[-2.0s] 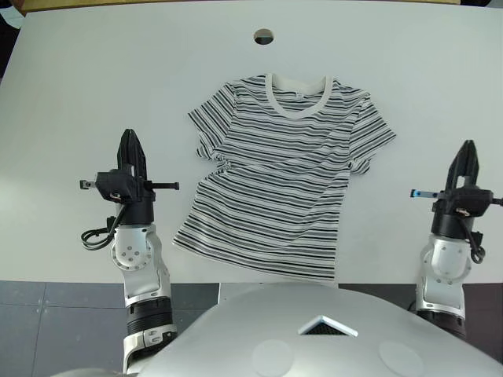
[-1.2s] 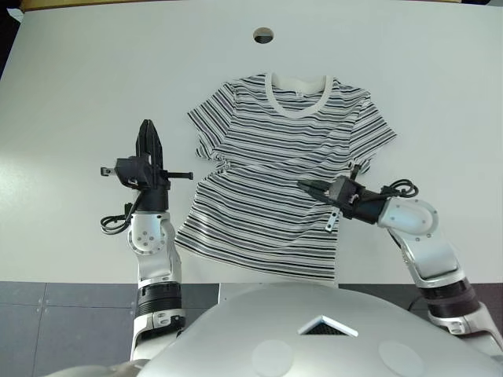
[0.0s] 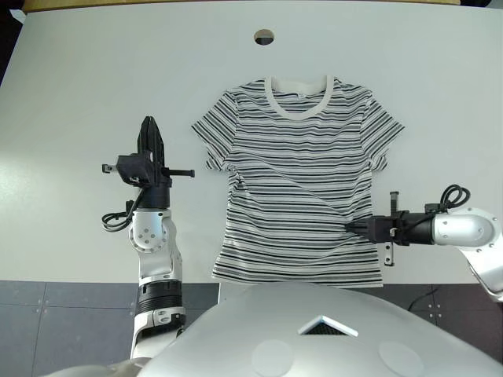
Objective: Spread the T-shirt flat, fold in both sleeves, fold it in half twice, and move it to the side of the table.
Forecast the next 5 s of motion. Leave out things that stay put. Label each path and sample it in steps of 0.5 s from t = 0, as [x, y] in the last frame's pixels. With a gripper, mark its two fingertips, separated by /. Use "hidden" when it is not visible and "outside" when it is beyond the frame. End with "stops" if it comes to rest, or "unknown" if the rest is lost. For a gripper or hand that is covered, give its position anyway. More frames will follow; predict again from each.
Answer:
left gripper: [148, 116]/[152, 116] [190, 119]/[201, 122] [200, 123]/[205, 125] [198, 123]/[202, 124] [200, 117]/[203, 118] [245, 110]/[248, 112] [261, 112]/[271, 115] [251, 97]/[264, 101] [218, 89]/[227, 92] [202, 111]/[205, 114] [200, 122]/[206, 128]
right gripper: [344, 229]/[344, 225] [340, 159]/[341, 156] [336, 151]/[337, 146] [388, 96]/[390, 92] [406, 93]/[409, 89] [401, 103]/[404, 99] [388, 115]/[397, 110] [381, 122]/[389, 117] [369, 113]/[372, 109] [354, 105]/[358, 98] [355, 125]/[363, 113]

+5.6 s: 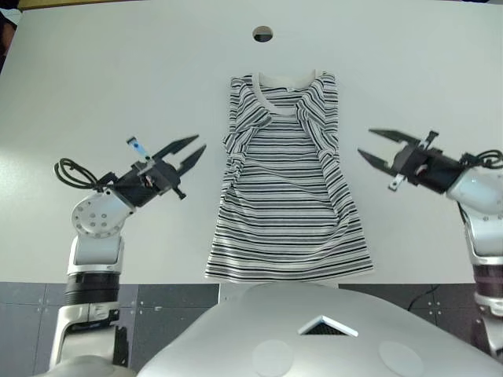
black and white striped T-shirt: [286, 181] [286, 181] [286, 181] [283, 183] [272, 196] [273, 174] [270, 151] [271, 147] [269, 144] stops
left gripper: [199, 135]/[207, 145] [212, 172]/[215, 181] [225, 208]/[223, 217] [233, 243]/[227, 250] [218, 270]/[215, 273] [214, 199]/[211, 206] [200, 136]/[200, 141] [208, 121]/[208, 126] [203, 105]/[205, 109] [206, 93]/[207, 99] [221, 109]/[234, 125]
right gripper: [358, 149]/[369, 130] [355, 185]/[361, 171] [353, 222]/[353, 212] [348, 251]/[344, 245] [329, 251]/[327, 247] [348, 212]/[348, 205] [334, 145]/[335, 140] [332, 119]/[331, 115] [312, 119]/[313, 114] [289, 144]/[290, 141] [297, 117]/[298, 114]

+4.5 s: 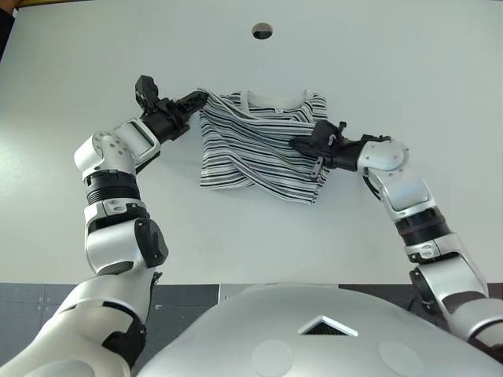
black and white striped T-shirt: [267, 144] [268, 143] [268, 144] [267, 145] [272, 149] [282, 153] [289, 155] [293, 156] [298, 157] [294, 177] [293, 180]
left gripper: [206, 93]/[207, 99] [221, 109]/[234, 125] [231, 138]/[246, 155] [223, 157]/[227, 164] [219, 167]/[219, 171] [218, 154]/[218, 157] [221, 141]/[221, 144] [226, 137]/[226, 140] [231, 133]/[232, 136] [215, 152]/[216, 157] [212, 174]/[214, 189]
right gripper: [289, 144]/[290, 141] [297, 117]/[298, 114] [298, 129]/[299, 126] [291, 154]/[292, 150] [302, 183]/[302, 180] [313, 206]/[312, 203] [321, 203]/[321, 199] [335, 185]/[334, 182] [348, 168]/[348, 165] [341, 200]/[341, 194] [345, 188]/[344, 169]

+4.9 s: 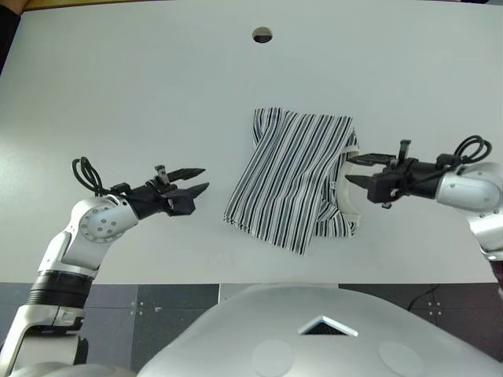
black and white striped T-shirt: [293, 180] [293, 180] [297, 177] [297, 177] [300, 180] [306, 156] [310, 142] [310, 141] [309, 141] [356, 145] [416, 151]
left gripper: [206, 170]/[210, 183] [235, 190]/[229, 214] [256, 192]/[246, 213] [259, 203]/[255, 207] [251, 207]/[248, 210] [270, 160]/[268, 163] [275, 131]/[274, 135] [259, 96]/[257, 101] [229, 55]/[231, 58] [210, 52]/[214, 54] [194, 59]/[198, 61]
right gripper: [344, 177]/[346, 159] [348, 231]/[336, 207] [313, 204]/[308, 199] [314, 213]/[311, 208] [329, 225]/[325, 214] [325, 167]/[325, 164] [336, 132]/[336, 128] [346, 117]/[344, 112] [330, 87]/[332, 83] [360, 102]/[363, 98] [401, 128]/[404, 124]

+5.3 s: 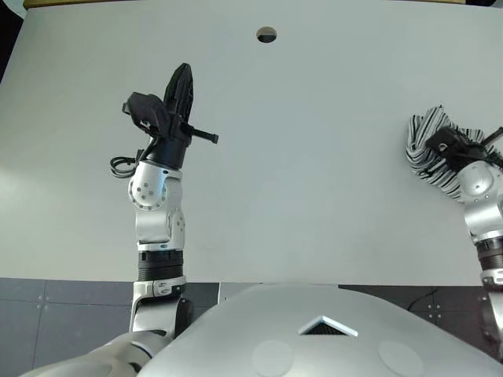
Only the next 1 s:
left gripper: [185, 63]/[189, 64] [148, 108]/[152, 109] [126, 135]/[130, 136]
right gripper: [426, 144]/[428, 140] [455, 156]/[461, 155] [473, 163]/[480, 163]

